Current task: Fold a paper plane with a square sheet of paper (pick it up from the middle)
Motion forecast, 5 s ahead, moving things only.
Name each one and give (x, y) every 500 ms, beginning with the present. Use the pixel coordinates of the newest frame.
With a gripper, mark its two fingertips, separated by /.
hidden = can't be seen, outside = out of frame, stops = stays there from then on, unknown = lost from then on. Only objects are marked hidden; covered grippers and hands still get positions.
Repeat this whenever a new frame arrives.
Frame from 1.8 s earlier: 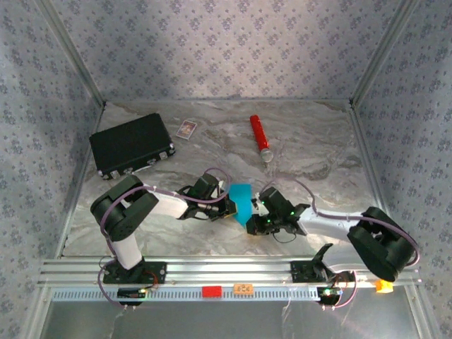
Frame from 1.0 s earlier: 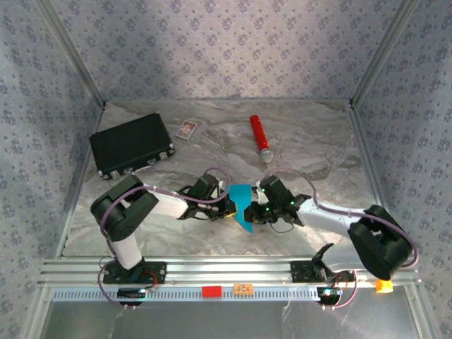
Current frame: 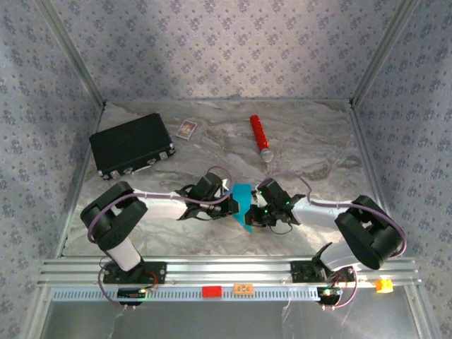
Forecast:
robot's left gripper: (239, 211)/(239, 211) (236, 213)/(236, 213) (229, 207)/(229, 207) (223, 202)/(223, 202) (230, 207)/(230, 207) (230, 207)/(230, 207) (230, 207)/(230, 207) (231, 207)/(231, 207) (231, 206)/(231, 206) (227, 200)/(231, 199) (221, 202)/(227, 200)
robot's right gripper: (246, 222)/(246, 222) (246, 221)/(246, 221) (246, 220)/(247, 220) (246, 220)/(247, 220) (247, 219)/(247, 219) (236, 215)/(237, 215) (236, 220)/(238, 220) (251, 229)/(253, 229) (255, 212)/(260, 212) (251, 210)/(258, 211) (248, 206)/(253, 207)

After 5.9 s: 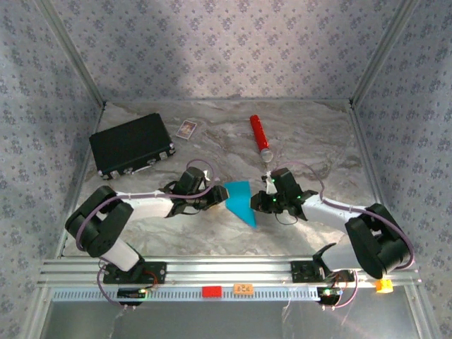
robot's left gripper: (219, 201)/(227, 196) (221, 202)/(229, 197) (226, 199)/(232, 195) (233, 195)/(233, 195) (230, 191)/(230, 191) (229, 194)/(231, 193) (230, 192)/(231, 192) (231, 191)/(232, 190) stops
robot's right gripper: (250, 204)/(252, 204) (253, 203)/(254, 204) (253, 202)/(255, 203) (254, 202)/(257, 203) (250, 201)/(259, 200) (240, 216)/(248, 207) (242, 215)/(249, 207) (245, 212)/(249, 208) stops

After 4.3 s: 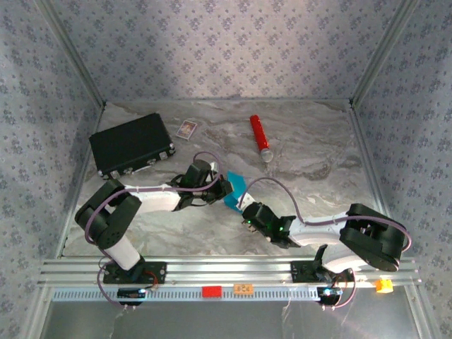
robot's left gripper: (233, 190)/(233, 190) (233, 190)/(233, 190) (233, 190)/(233, 190) (233, 190)/(233, 190) (233, 190)/(233, 190) (230, 192)/(234, 190) (219, 189)/(228, 183) (218, 191)/(227, 185) (220, 191)/(225, 187) (228, 192)/(229, 191) (231, 196)/(231, 196)

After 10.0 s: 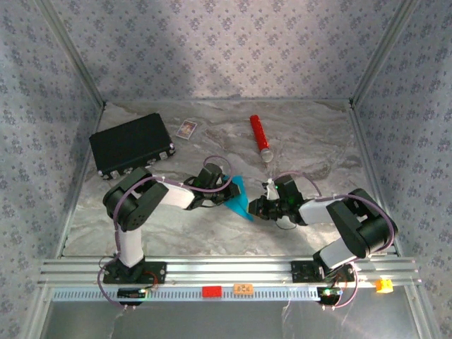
robot's right gripper: (246, 210)/(248, 211) (247, 212)/(249, 213) (248, 213)/(250, 214) (250, 215)/(251, 216) (253, 219)/(253, 219) (256, 214)/(258, 215) (241, 206)/(241, 206) (243, 212)/(244, 212) (246, 214)/(247, 214) (251, 219)/(251, 219) (258, 223)/(259, 223)

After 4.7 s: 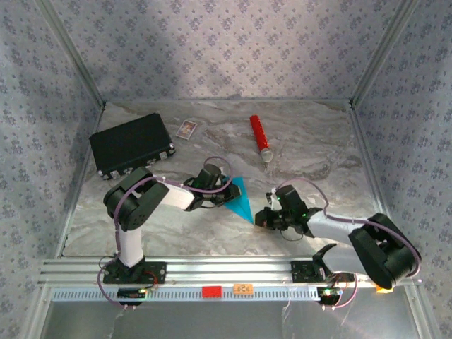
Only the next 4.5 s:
robot's right gripper: (254, 221)/(255, 221) (254, 214)/(255, 214) (237, 205)/(237, 205) (241, 210)/(241, 210) (249, 219)/(250, 219) (256, 225)/(257, 225) (243, 204)/(244, 204) stops

